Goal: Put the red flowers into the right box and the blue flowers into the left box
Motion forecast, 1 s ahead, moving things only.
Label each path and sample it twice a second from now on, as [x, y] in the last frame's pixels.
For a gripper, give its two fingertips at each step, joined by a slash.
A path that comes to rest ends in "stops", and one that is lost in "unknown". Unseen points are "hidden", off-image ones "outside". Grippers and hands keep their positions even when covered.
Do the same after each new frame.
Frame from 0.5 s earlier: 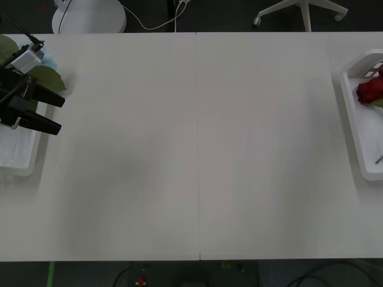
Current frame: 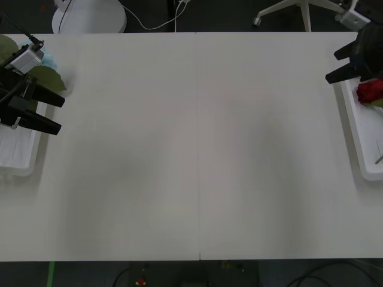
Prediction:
robot's right gripper: [329, 77]/[336, 57] [302, 108]/[300, 81] [287, 116]/[282, 87]

